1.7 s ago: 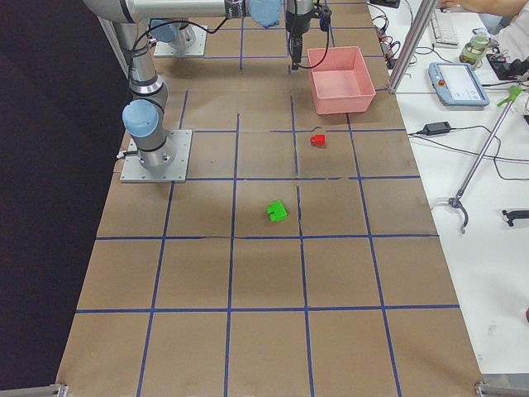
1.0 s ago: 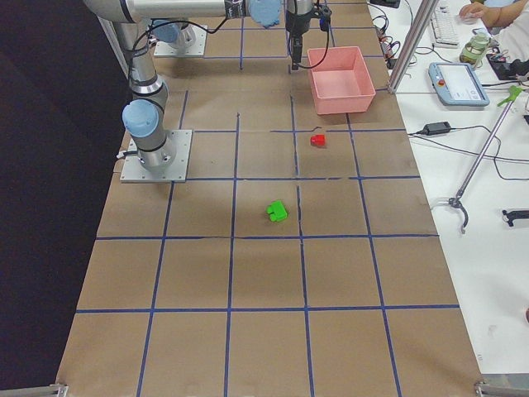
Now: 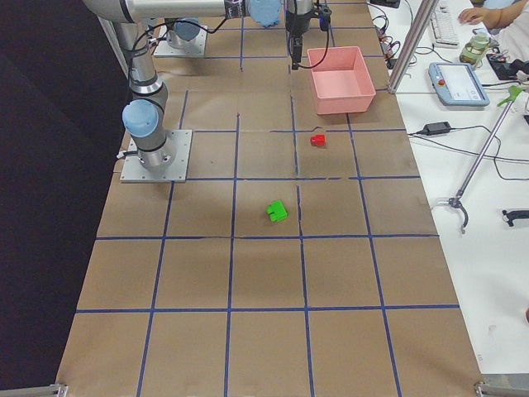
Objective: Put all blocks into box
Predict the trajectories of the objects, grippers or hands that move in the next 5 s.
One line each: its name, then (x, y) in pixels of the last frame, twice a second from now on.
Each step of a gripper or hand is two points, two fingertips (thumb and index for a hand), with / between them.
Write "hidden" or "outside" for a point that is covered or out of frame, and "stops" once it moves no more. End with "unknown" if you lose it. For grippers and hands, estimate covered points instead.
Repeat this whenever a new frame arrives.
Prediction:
blue block: hidden hidden hidden hidden hidden (311, 3) (328, 27) (340, 59) (343, 78) stops
robot's left gripper: outside (276, 9)/(282, 16) (269, 15)/(274, 24) (269, 19)/(273, 26) (281, 17)/(282, 18) (309, 7)/(309, 8) (335, 29)/(334, 29) (340, 44)/(338, 50) (335, 19)/(334, 28) outside/(321, 4) outside
robot's right gripper: (294, 53)/(295, 70) (295, 53)/(295, 70) (296, 56)/(298, 73) (301, 72)/(305, 91) (303, 109)/(312, 129) (300, 160)/(313, 182) (293, 179)/(304, 201) (285, 188)/(294, 208) (281, 192)/(292, 212) (280, 199)/(291, 219) (274, 202)/(285, 222)

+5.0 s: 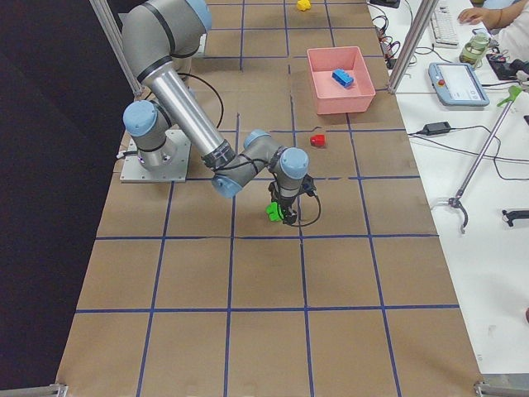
green block: (277, 211) (276, 209) (274, 207) (274, 206) (277, 208) (301, 195) (314, 153) (325, 108) (328, 99) (329, 98) (329, 92)
robot's left gripper: outside outside/(307, 0) outside/(309, 5) (304, 1)/(309, 9) (304, 5)/(307, 11) (305, 4)/(307, 7) (310, 1)/(311, 3) (330, 8)/(329, 11) (340, 33)/(338, 35) (340, 52)/(338, 54) (337, 34)/(330, 43)
robot's right gripper: (274, 203)/(285, 222) (272, 201)/(282, 221) (269, 200)/(279, 220) (272, 203)/(279, 218) (277, 206)/(280, 214) (301, 195)/(306, 202) (322, 151)/(326, 159) (329, 103)/(331, 110) (330, 99)/(332, 106) (332, 100)/(333, 107) (332, 95)/(333, 102)

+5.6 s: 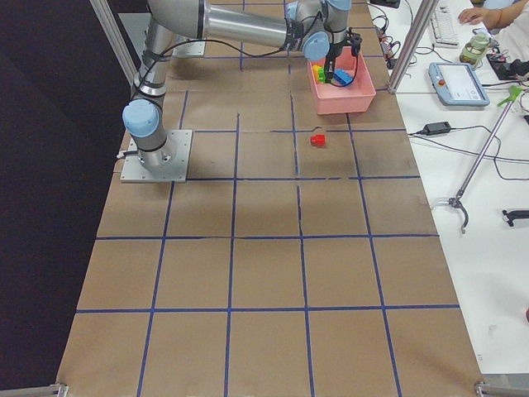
green block: (325, 75) (328, 73) (338, 83) (347, 93) stops
red block: (318, 141) (318, 141) (318, 141) (318, 141) (318, 141) (318, 141) (318, 141) (326, 127) (335, 112) (344, 96) (341, 84)
human hand: (469, 23)/(459, 21) (478, 27)/(469, 24) (482, 30)/(474, 27) (487, 32)/(478, 30) (487, 32)/(478, 30) (486, 32)/(478, 30) (486, 31)/(478, 31) (485, 31)/(477, 30) stops
robot's left gripper: (317, 3)/(312, 11) outside outside outside outside stops
robot's right gripper: (328, 76)/(328, 83) (332, 72)/(331, 78) (344, 68)/(345, 82) (355, 84)/(358, 100) (342, 108)/(344, 125) (324, 121)/(324, 138) (317, 130)/(317, 146) (318, 136)/(318, 146) (326, 131)/(326, 138) (346, 101)/(347, 107) (344, 71)/(344, 77)

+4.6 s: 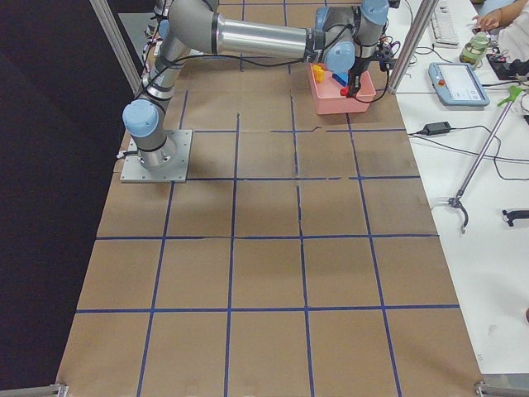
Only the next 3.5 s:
red block: (346, 92) (339, 81) (333, 75) (331, 82) stops
robot's right gripper: (348, 91)/(349, 98) (342, 69)/(342, 75) (336, 71)/(336, 80) (341, 61)/(342, 77) (336, 66)/(337, 83) (303, 63)/(303, 79) (293, 59)/(293, 74) (292, 59)/(293, 75)

